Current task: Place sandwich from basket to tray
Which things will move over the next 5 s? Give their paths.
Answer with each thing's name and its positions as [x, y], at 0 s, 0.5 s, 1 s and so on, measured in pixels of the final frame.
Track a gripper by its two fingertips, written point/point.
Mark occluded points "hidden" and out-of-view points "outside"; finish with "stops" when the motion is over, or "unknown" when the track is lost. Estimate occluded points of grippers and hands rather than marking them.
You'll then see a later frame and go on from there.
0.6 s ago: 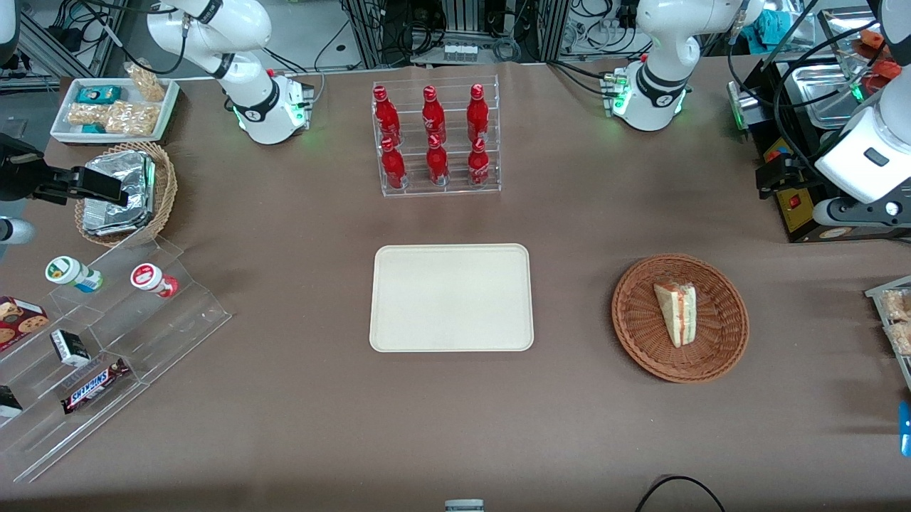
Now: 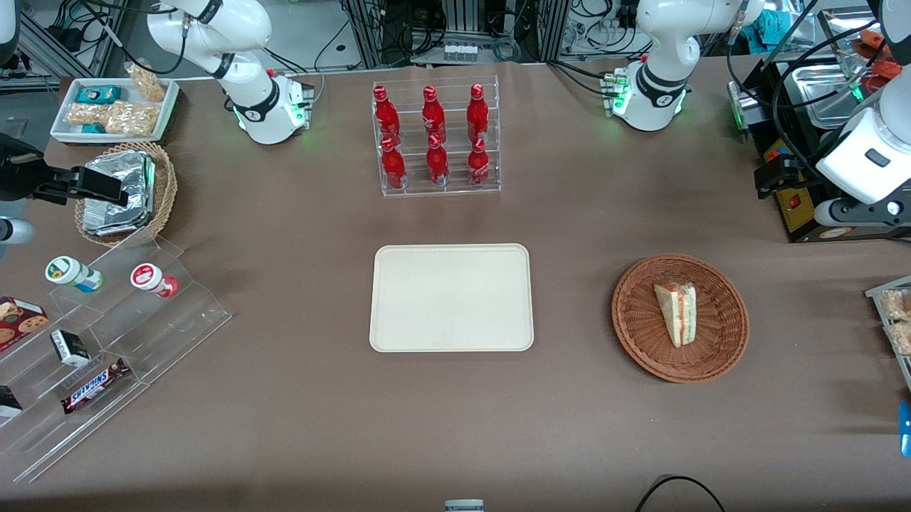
wrapped triangular sandwich: [676, 311] [677, 313] [678, 314] [670, 315] [616, 309] [563, 302] [523, 311] [490, 320] [455, 301] [454, 294] [455, 290]
gripper: [762, 194]/[827, 193] [730, 239]/[784, 233] [680, 297]/[719, 285] [659, 295]/[692, 282] [673, 284]/[686, 279] [581, 256]/[590, 252] [494, 292]/[498, 289] [477, 295]/[482, 292] [452, 271]/[459, 271] [443, 266]/[464, 265] [465, 283]/[506, 275]

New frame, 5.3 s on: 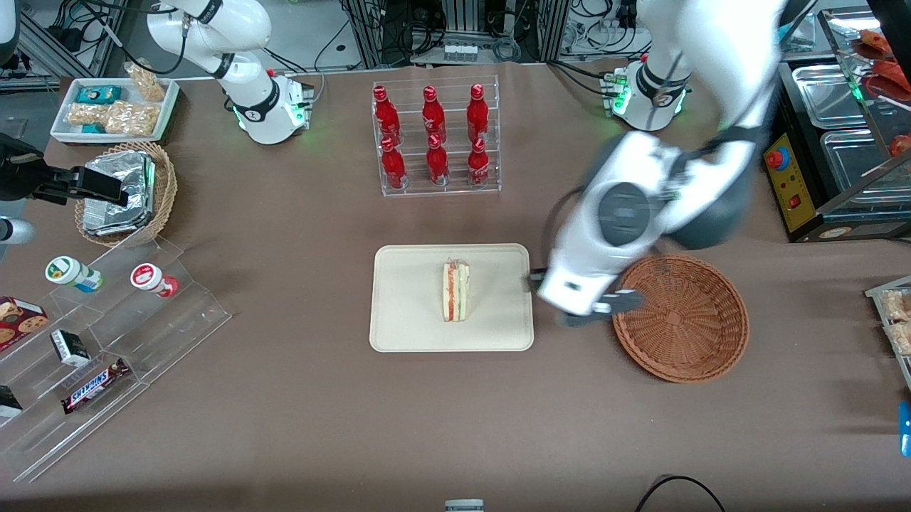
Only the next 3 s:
gripper: [544, 286]/[589, 272] [716, 261]/[766, 248] [754, 201]/[811, 186] [758, 196]/[816, 180] [751, 203]/[808, 189] [718, 205]/[774, 195] [725, 201]/[783, 190]

